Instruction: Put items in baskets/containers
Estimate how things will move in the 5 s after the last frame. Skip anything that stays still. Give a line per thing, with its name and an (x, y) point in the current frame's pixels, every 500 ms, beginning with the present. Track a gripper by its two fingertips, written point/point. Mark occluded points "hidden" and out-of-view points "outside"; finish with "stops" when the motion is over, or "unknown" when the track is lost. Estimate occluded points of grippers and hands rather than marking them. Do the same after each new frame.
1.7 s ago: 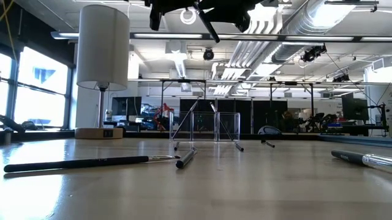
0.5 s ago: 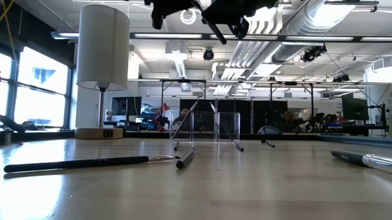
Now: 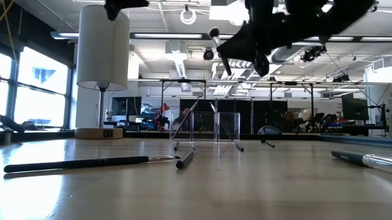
makeup brush with round fluffy head: (221, 51) (207, 85) (197, 114) (201, 122) stops
robot's left gripper: (150, 5)/outside (136, 20)/(136, 7) (130, 28)/(129, 16) (128, 31)/(127, 19) (131, 40)/(132, 30) (135, 50)/(136, 42) (136, 51)/(136, 44) (135, 51)/(135, 42) (137, 49)/(137, 40) (137, 49)/(136, 39) (141, 46)/(142, 37)
robot's right gripper: (218, 51)/(218, 53) (198, 81)/(199, 81) (192, 94)/(197, 95) (202, 66)/(206, 68) (285, 89)/(286, 89) outside outside outside outside (343, 140)/(343, 140) (273, 110)/(273, 110)

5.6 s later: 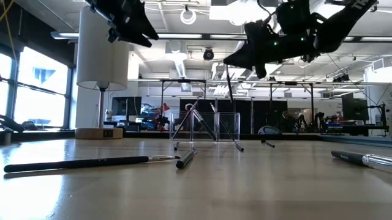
thin black makeup brush: (229, 82) (227, 107) (225, 120) stops
robot's left gripper: (152, 45)/(159, 39) (157, 54)/(164, 48) (155, 55)/(163, 49) (154, 59)/(162, 52) (153, 98)/(168, 90) (164, 121)/(181, 118) (174, 124)/(190, 122) (172, 139)/(188, 138) (173, 143)/(189, 142) (175, 143)/(186, 142) (179, 144)/(182, 144)
robot's right gripper: (224, 61)/(224, 61) (221, 87)/(221, 87) (225, 80)/(226, 82) (270, 98)/(270, 98) (311, 116)/(311, 116) (323, 130)/(323, 130) (316, 130)/(316, 130) (314, 129)/(315, 129) (314, 129)/(314, 129) (314, 129)/(314, 129) (310, 127)/(310, 127)

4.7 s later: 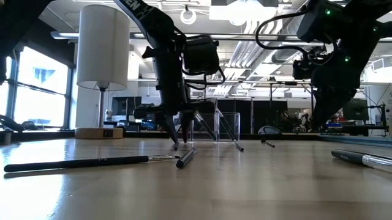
thin black makeup brush: (177, 146) (173, 144) (187, 134) (186, 99) (184, 64) (175, 79) (179, 89) (180, 103) (180, 114) (181, 118) (181, 118)
robot's left gripper: (177, 143)/(184, 143) (182, 145)/(183, 145) (210, 130)/(210, 130) (224, 66)/(224, 66) (193, 50)/(193, 50) (179, 57)/(179, 57) (186, 66)/(186, 66) (188, 84)/(188, 84) (186, 90)/(188, 89) (182, 60)/(186, 57) (170, 67)/(170, 66)
robot's right gripper: (313, 128)/(313, 128) (309, 127)/(309, 127) (307, 126)/(307, 126) (306, 126)/(306, 126) (302, 124)/(302, 124) (274, 107)/(275, 107) (266, 103)/(266, 103) (266, 103)/(266, 103) (266, 103)/(266, 103) stops

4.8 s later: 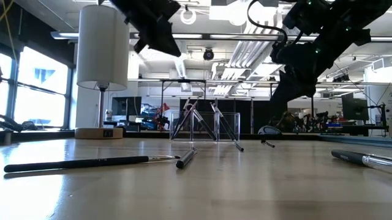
thick makeup brush with silver ferrule: (369, 160) (369, 160) (369, 160) (369, 160) (369, 160) (375, 151) (304, 103) (240, 70) (208, 91) (207, 109) (205, 119)
robot's left gripper: (180, 58)/(180, 58) (138, 90)/(138, 90) (90, 119)/(90, 119) (92, 113)/(92, 113) (82, 111)/(82, 111) (79, 110)/(79, 110) (114, 92)/(114, 92) (155, 88)/(155, 88) (170, 83)/(170, 83) stops
robot's right gripper: (269, 106)/(269, 106) (273, 103)/(273, 103) (299, 85)/(299, 85) outside/(362, 124) outside (383, 147)/(381, 146) (300, 68)/(300, 69) (238, 40)/(238, 40) (200, 66)/(200, 66) (202, 83)/(204, 86) (221, 62)/(221, 65)

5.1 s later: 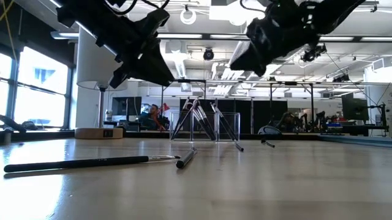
medium black makeup brush: (186, 158) (186, 158) (186, 158) (186, 158) (185, 158) (187, 159) (191, 160) (194, 161) (194, 161) (194, 161) (196, 140)
long black fine-tipped brush: (92, 163) (92, 163) (92, 163) (92, 163) (92, 163) (92, 163) (92, 163) (92, 163) (92, 163) (92, 163) (35, 161)
robot's left gripper: (170, 84)/(174, 80) (180, 65)/(186, 59) (183, 74)/(191, 71) (197, 121)/(207, 118) (201, 150)/(212, 148) (195, 153)/(206, 151) (184, 154)/(195, 152) (173, 155)/(185, 154) (174, 157)/(187, 155) (176, 157)/(189, 155) (217, 148)/(217, 148)
robot's right gripper: (230, 66)/(230, 68) (299, 108)/(299, 108) (313, 110)/(313, 110) (321, 111)/(321, 111) (318, 110)/(318, 110) (316, 110)/(316, 110) (313, 109)/(313, 109) stops

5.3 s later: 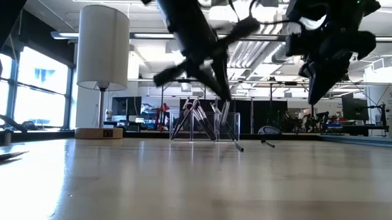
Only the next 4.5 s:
medium black makeup brush: (225, 111) (245, 44) (261, 21) (270, 14) (271, 18) (268, 29) (255, 56) (224, 77) (221, 98) (224, 114)
robot's left gripper: (228, 102)/(228, 102) (238, 32)/(238, 32) (260, 13)/(260, 13) (265, 2)/(265, 2) outside (259, 13)/(266, 4) (220, 21)/(226, 16) (194, 46)/(194, 46) (151, 60)/(151, 60) (151, 64)/(151, 64)
robot's right gripper: (312, 104)/(312, 104) (268, 41)/(267, 42) (269, 14)/(263, 28) (265, 7)/(259, 21) (262, 5)/(261, 7) (262, 17)/(262, 18) (254, 57)/(254, 58) (217, 61)/(217, 61) (216, 89)/(217, 89) (217, 99)/(220, 101)

